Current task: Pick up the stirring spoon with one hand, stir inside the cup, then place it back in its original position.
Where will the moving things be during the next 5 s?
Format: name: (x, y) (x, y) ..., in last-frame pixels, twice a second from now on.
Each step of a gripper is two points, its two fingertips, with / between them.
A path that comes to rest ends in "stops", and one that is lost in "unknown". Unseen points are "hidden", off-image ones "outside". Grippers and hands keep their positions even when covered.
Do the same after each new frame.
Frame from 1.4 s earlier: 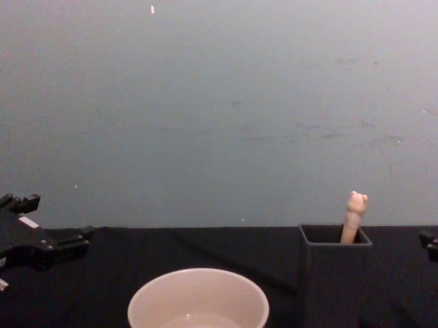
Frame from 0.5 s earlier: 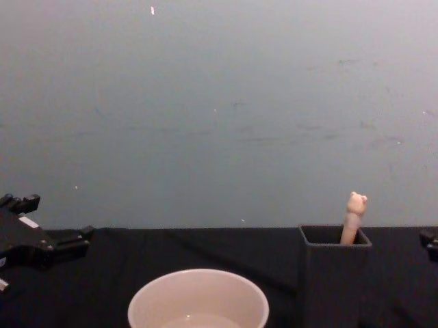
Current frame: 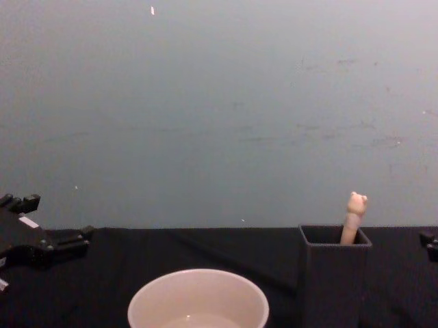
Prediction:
metal spoon with bear handle: (342, 264) (342, 264) (342, 264) (342, 264) (342, 264) (342, 264) (343, 264) (345, 263) (350, 220) (357, 145) (310, 126)
robot's right gripper: (428, 237)/outside (428, 237)/outside (396, 231)/outside (350, 215)/(397, 201) (322, 213)/(369, 205) (322, 212)/(368, 205) (329, 211)/(358, 206) (341, 209)/(351, 208) (337, 185)/(347, 183) (359, 80)/(369, 80) (315, 58)/(325, 57)

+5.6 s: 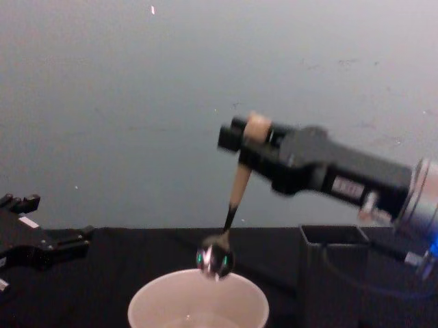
metal spoon with bear handle: (235, 196) (222, 251) (212, 267) (205, 273) (203, 280) (201, 286) (205, 287) (217, 277) (229, 268) (209, 278) (190, 277)
robot's right gripper: (225, 137)/(234, 131) (204, 199)/(212, 189) (191, 216)/(200, 206) (188, 222)/(197, 212) (215, 224)/(224, 214) (202, 245)/(211, 234) (170, 225)/(180, 216) (186, 212)/(196, 204) (206, 215)/(215, 207) (198, 234)/(208, 224) (164, 221)/(175, 212)

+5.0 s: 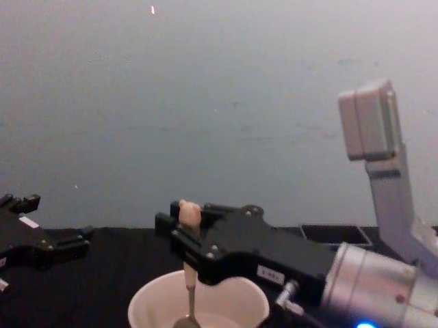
metal spoon with bear handle: (190, 277) (209, 258) (226, 265) (220, 284) (182, 289) (198, 268) (218, 263) (230, 287) (218, 276) (207, 265) (205, 251)
robot's right gripper: (164, 221)/(175, 212) (183, 203)/(194, 196) (203, 209)/(213, 202) (194, 241)/(205, 232) (155, 235)/(167, 226) (174, 215)/(185, 208) (192, 211)/(203, 205) (204, 231)/(214, 223) (158, 231)/(170, 223) (172, 208)/(183, 201) (178, 209)/(189, 203)

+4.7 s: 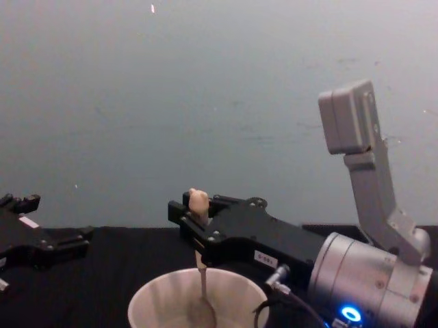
metal spoon with bear handle: (202, 261) (208, 244) (213, 226) (253, 195) (316, 156) (349, 148) (339, 188) (333, 221) (332, 241) (331, 258) (332, 261)
robot's right gripper: (176, 209)/(187, 202) (178, 210)/(189, 204) (183, 202)/(194, 196) (237, 79)/(248, 77) (316, 25)/(327, 24) (330, 80)/(340, 78) (319, 120)/(329, 119) (318, 167)/(328, 166) (321, 189)/(331, 188) (321, 205)/(331, 204) (319, 204)/(332, 203)

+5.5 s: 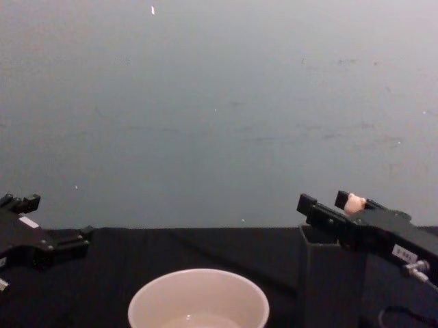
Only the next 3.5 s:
robot's right gripper: (306, 204)/(341, 199) (304, 194)/(351, 190) (365, 91)/(415, 91) (389, 185)/outside (379, 242)/(429, 226) stops

